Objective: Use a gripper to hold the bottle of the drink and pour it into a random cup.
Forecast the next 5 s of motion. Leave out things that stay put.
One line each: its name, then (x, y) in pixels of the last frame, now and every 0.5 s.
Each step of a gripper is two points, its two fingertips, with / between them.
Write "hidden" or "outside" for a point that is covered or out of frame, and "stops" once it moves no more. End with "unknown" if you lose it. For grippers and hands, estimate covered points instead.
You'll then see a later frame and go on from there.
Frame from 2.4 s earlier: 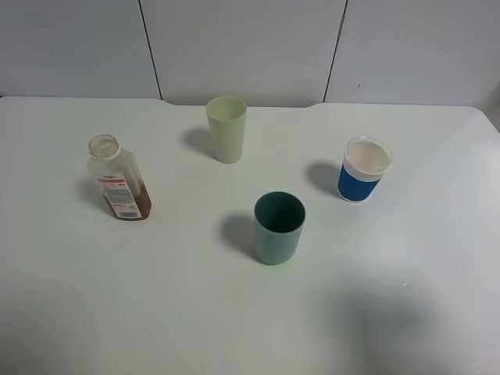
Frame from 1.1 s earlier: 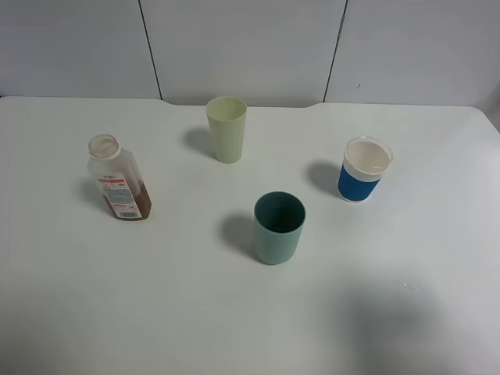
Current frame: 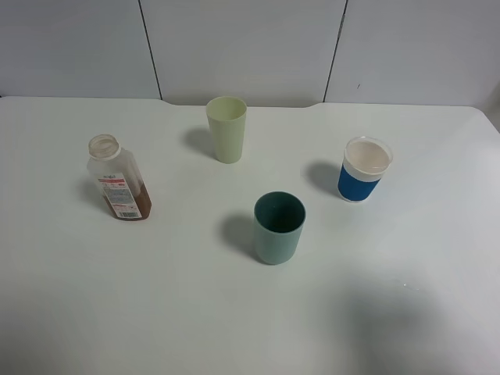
gripper: outside outside outside outside outside (12, 202)/(0, 160) (27, 194)/(0, 153) (54, 183)/(2, 142) (83, 172)/(19, 134) (90, 189)/(27, 149) (91, 197)/(27, 156)

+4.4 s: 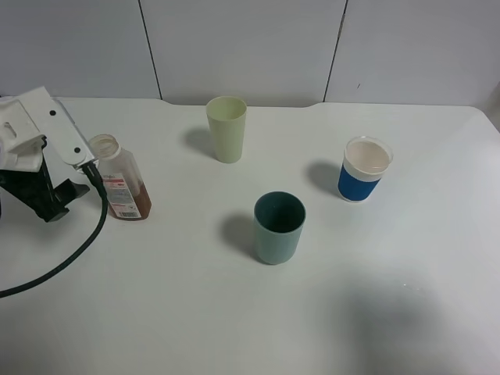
gripper: (90, 188)/(27, 148) (91, 196)/(27, 155) (89, 193)/(24, 153) (82, 214)/(17, 171) (101, 251)/(31, 204) (110, 249)/(37, 210) (109, 238)/(39, 204) (121, 224)/(51, 193) (135, 209)/(66, 180) (143, 202)/(75, 172) (148, 201)/(81, 166)

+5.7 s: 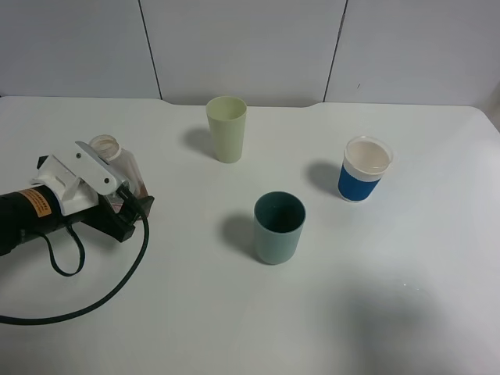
clear bottle of brown drink: (120, 181) (126, 184) (132, 183) (132, 182) (132, 181) (131, 178) (126, 172) (106, 161) (102, 134) (108, 120) (119, 110)
gripper: (154, 199)/(89, 158) (147, 203)/(98, 168) (141, 200)/(107, 176) (141, 198)/(109, 176) (140, 197)/(108, 175) (140, 196)/(108, 176) (137, 191)/(104, 174) (120, 181)/(86, 167) (114, 146)/(80, 140) (119, 131)/(86, 125) (129, 120)/(97, 114)

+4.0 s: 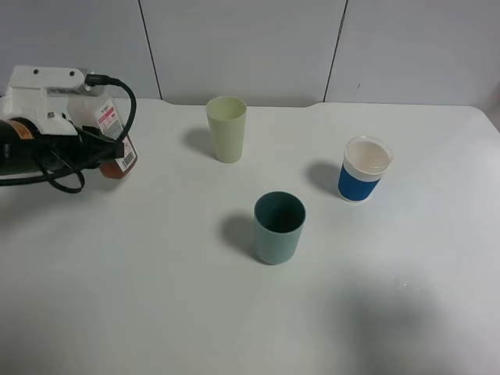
clear bottle of brown drink: (102, 132) (108, 119) (120, 110) (139, 107) (150, 102) (148, 93) (131, 88) (134, 82) (137, 81) (138, 78) (148, 79)
gripper: (114, 143)/(80, 138) (120, 130)/(87, 124) (130, 120)/(98, 114) (147, 115)/(118, 107) (158, 113)/(130, 102) (157, 107)/(129, 93) (139, 102)/(114, 86) (145, 94)/(120, 77) (148, 93)/(122, 75) (148, 90)/(123, 71) (157, 93)/(133, 72)

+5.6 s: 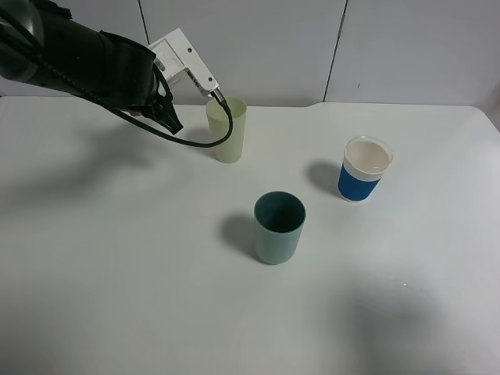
clear bottle of brown drink: (155, 77) (156, 76) (168, 87) (169, 85) (170, 83) (174, 77) (179, 71) (179, 68) stops
gripper: (164, 95)/(141, 70) (163, 95)/(141, 67) (171, 106)/(154, 76) (173, 104)/(155, 74) (174, 102)/(157, 72) (177, 96)/(161, 66) (179, 90)/(165, 59) (179, 88)/(166, 55) (177, 86)/(167, 52) (176, 85)/(168, 49) (176, 85)/(171, 49)

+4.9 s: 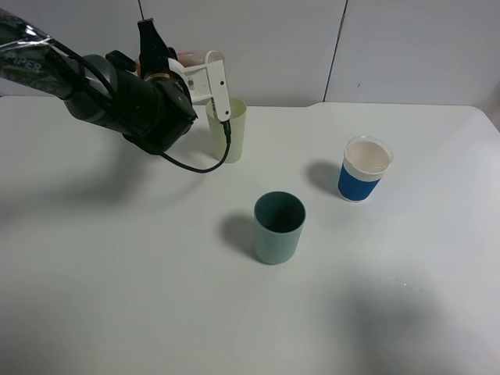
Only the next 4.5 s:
clear bottle of brown drink: (180, 68) (180, 62) (179, 59) (179, 59) (178, 58) (177, 57) (177, 55) (177, 53) (178, 50) (175, 48)
gripper: (176, 87)/(170, 50) (175, 81)/(172, 44) (173, 78)/(172, 41) (173, 77)/(173, 41) (173, 76)/(173, 39) (172, 75)/(173, 38) (171, 73)/(173, 36) (170, 71)/(173, 34) (170, 69)/(175, 32) (166, 67)/(172, 31)

